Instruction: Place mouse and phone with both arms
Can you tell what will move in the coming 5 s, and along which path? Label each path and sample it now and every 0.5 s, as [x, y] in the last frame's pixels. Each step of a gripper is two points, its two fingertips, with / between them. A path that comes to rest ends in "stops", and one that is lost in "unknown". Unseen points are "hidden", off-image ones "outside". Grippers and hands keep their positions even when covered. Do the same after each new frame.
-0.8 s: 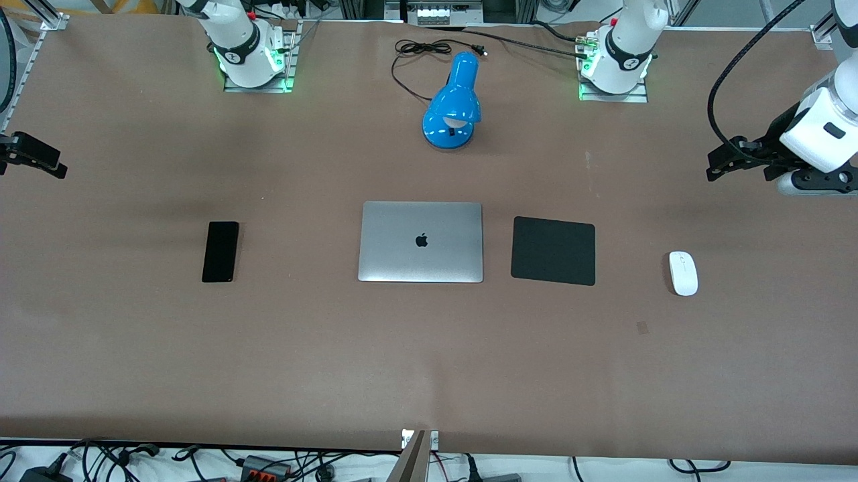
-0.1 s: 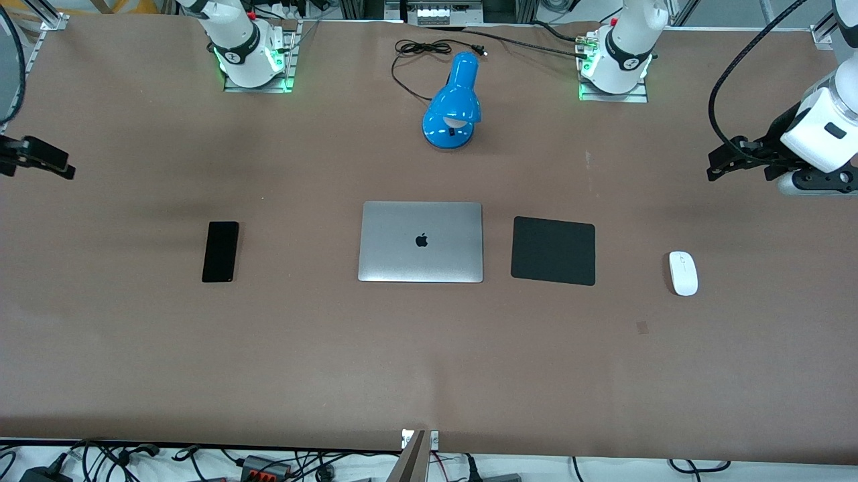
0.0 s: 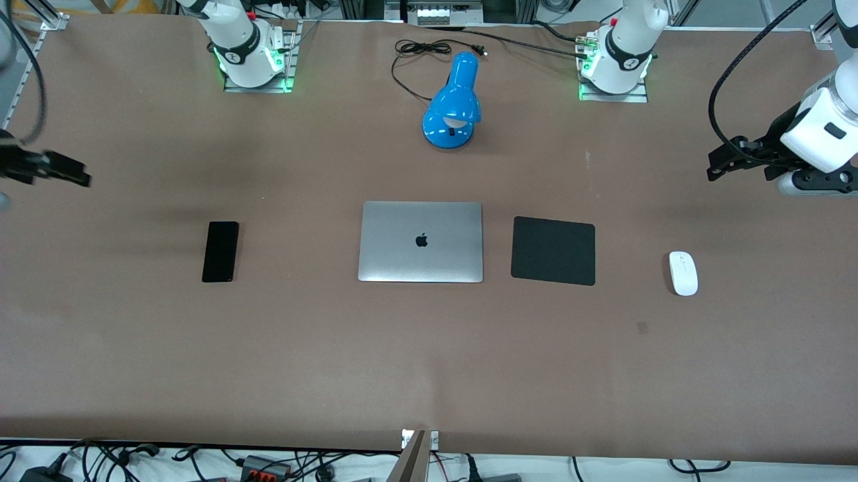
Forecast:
black phone: [221, 252] [221, 252] [221, 252] [221, 252] [221, 252] [221, 252] [221, 252] [238, 256] [277, 262] [314, 256] [314, 256]
white computer mouse: [684, 273] [684, 273] [684, 273] [684, 273] [684, 273] [685, 274] [681, 267] [655, 256] [612, 253] [565, 252] [556, 249]
robot's left gripper: [710, 176]/[762, 176] [708, 177]/[760, 177] [679, 225]/[722, 223] [697, 278]/[735, 277] [668, 277]/[703, 277] [672, 276]/[696, 277] [671, 276]/[695, 278] [641, 252]/[665, 258] [601, 254]/[623, 262] [547, 251]/[569, 257] [544, 249]/[565, 252]
robot's right gripper: [40, 182]/[90, 184] [144, 234]/[184, 234] [174, 244]/[211, 247] [191, 244]/[225, 251] [197, 245]/[231, 247] [201, 245]/[234, 246] [203, 244]/[236, 245] [213, 248]/[240, 248] [268, 255]/[296, 255] [302, 248]/[329, 250] [298, 253]/[331, 255]

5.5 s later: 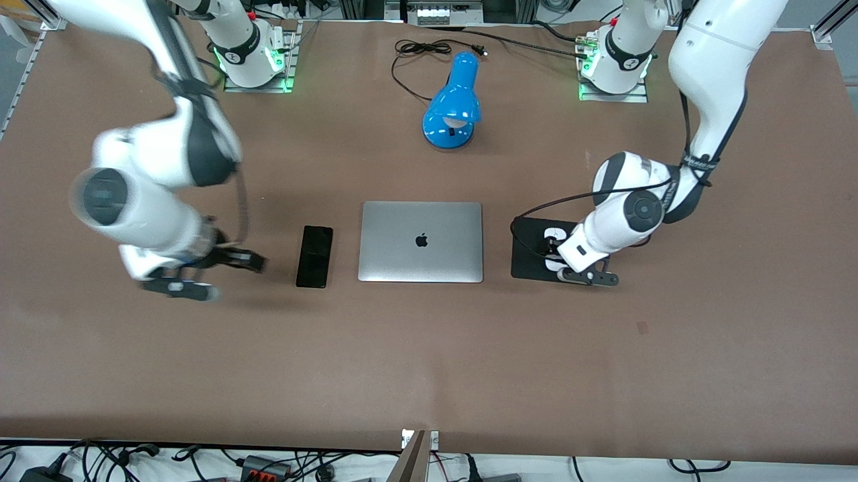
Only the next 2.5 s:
robot's left gripper: [542, 253]/[575, 258] [602, 249]/[645, 253] [686, 215]/[739, 219] [726, 184]/[777, 183] [718, 168]/[770, 167] [716, 167]/[770, 167]
robot's right gripper: [220, 261]/[260, 269] [109, 228]/[149, 247] [28, 192]/[71, 216] [29, 176]/[68, 200] [25, 171]/[72, 185] [23, 177]/[72, 189]

